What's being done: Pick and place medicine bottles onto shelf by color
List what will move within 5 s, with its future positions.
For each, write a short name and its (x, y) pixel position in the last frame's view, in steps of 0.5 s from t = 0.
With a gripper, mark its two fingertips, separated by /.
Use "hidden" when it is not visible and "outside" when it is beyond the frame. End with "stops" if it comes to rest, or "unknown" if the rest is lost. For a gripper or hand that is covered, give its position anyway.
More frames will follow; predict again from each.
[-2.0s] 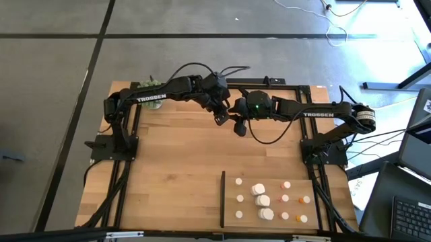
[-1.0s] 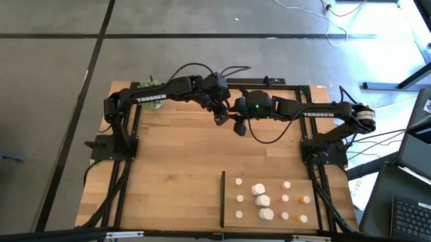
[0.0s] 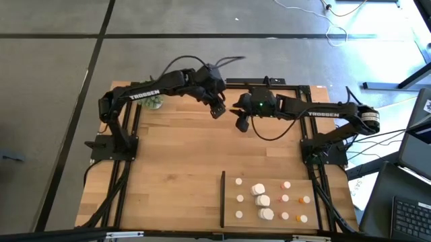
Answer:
orange medicine bottle with white cap: (234, 108) (252, 104) (274, 116) (290, 130) (295, 140) (297, 145) (299, 150) (307, 159) (305, 164) (300, 159) (296, 153)
robot's left gripper: (223, 102)/(226, 107) (220, 94)/(223, 100) (221, 95)/(223, 100) (224, 97)/(227, 102) (242, 101)/(242, 108) (254, 99)/(253, 107) (265, 123)/(263, 130) (273, 132)/(273, 139) (277, 130)/(276, 138) (282, 127)/(282, 135) (280, 137)/(279, 144)
robot's right gripper: (229, 111)/(231, 106) (246, 106)/(248, 102) (272, 115)/(274, 110) (290, 134)/(289, 130) (293, 145)/(291, 140) (295, 147)/(293, 143) (296, 149)/(293, 144) (312, 162)/(307, 158) (307, 169)/(302, 165) (303, 166)/(299, 162) (296, 156)/(293, 152)

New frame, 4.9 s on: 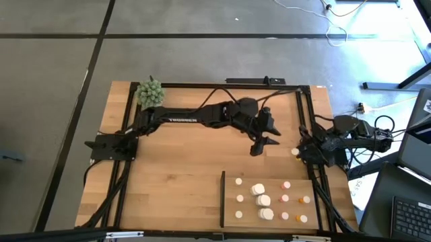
orange medicine bottle with white cap: (296, 154) (296, 146) (297, 137) (297, 134) (294, 133) (292, 132) (292, 131) (292, 130) (292, 129) (290, 130) (289, 131)
robot's left gripper: (281, 135)/(280, 143) (279, 134)/(278, 141) (282, 134)/(282, 141) (289, 130)/(289, 137) (290, 130)/(290, 137) (290, 129)/(290, 137) (290, 130)/(290, 136) (291, 131)/(291, 135) (291, 130)/(291, 134) (289, 131)/(289, 135) (287, 132)/(287, 136)
robot's right gripper: (297, 158)/(294, 154) (294, 150)/(292, 145) (295, 140)/(293, 135) (296, 137)/(294, 132) (292, 137)/(290, 132) (290, 135)/(289, 130) (290, 135)/(289, 129) (290, 135)/(289, 129) (290, 135)/(288, 127) (293, 135)/(291, 125) (296, 130)/(295, 121)

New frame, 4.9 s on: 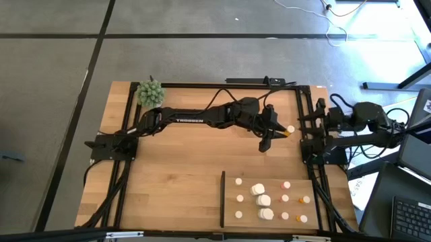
orange medicine bottle with white cap: (289, 131) (288, 131) (287, 132) (286, 132) (285, 131) (285, 130) (284, 130) (289, 129) (298, 133) (305, 143) (308, 152)
robot's left gripper: (287, 132)/(287, 136) (285, 132)/(285, 136) (285, 133)/(285, 137) (285, 133)/(285, 138) (284, 133)/(284, 137) (284, 132)/(284, 136) (284, 130)/(284, 136) (283, 128)/(284, 135) (274, 125)/(275, 132) (272, 120)/(273, 128) (270, 111)/(272, 118)
robot's right gripper: (298, 129)/(297, 120) (292, 131)/(291, 122) (290, 135)/(290, 126) (285, 137)/(284, 128) (284, 135)/(284, 128) (284, 134)/(284, 129) (284, 134)/(283, 129) (286, 134)/(286, 129) (296, 132)/(296, 128) (308, 150)/(307, 146) (308, 160)/(306, 156)

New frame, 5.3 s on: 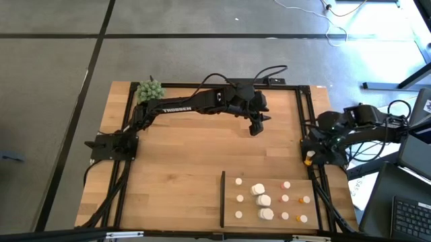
orange medicine bottle with white cap: (309, 158) (306, 161) (303, 163) (301, 167) (304, 175) (300, 182) (298, 182) (297, 184) (299, 185) stops
robot's right gripper: (309, 160)/(307, 156) (302, 161)/(299, 157) (303, 171)/(299, 166) (301, 170)/(299, 166) (304, 177)/(302, 173) (300, 184)/(299, 180) (298, 184)/(297, 179) (296, 186)/(295, 182) (297, 187)/(295, 181) stops

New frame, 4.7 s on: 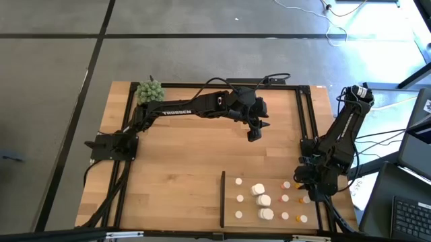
robot's left gripper: (269, 117)/(270, 124) (269, 117)/(270, 124) (269, 117)/(270, 124) (269, 117)/(270, 124) (269, 117)/(270, 124) (266, 114)/(267, 122) (241, 112)/(242, 120) (210, 102)/(211, 106) (178, 102)/(178, 102) (166, 118)/(166, 118) (164, 134)/(164, 134)
robot's right gripper: (299, 189)/(297, 183) (299, 189)/(297, 183) (298, 189)/(297, 183) (298, 190)/(296, 183) (301, 189)/(299, 181) (301, 180)/(298, 172) (312, 157)/(307, 148) (312, 134)/(311, 131) (316, 116)/(316, 116) (318, 147)/(318, 147) (309, 163)/(309, 163)

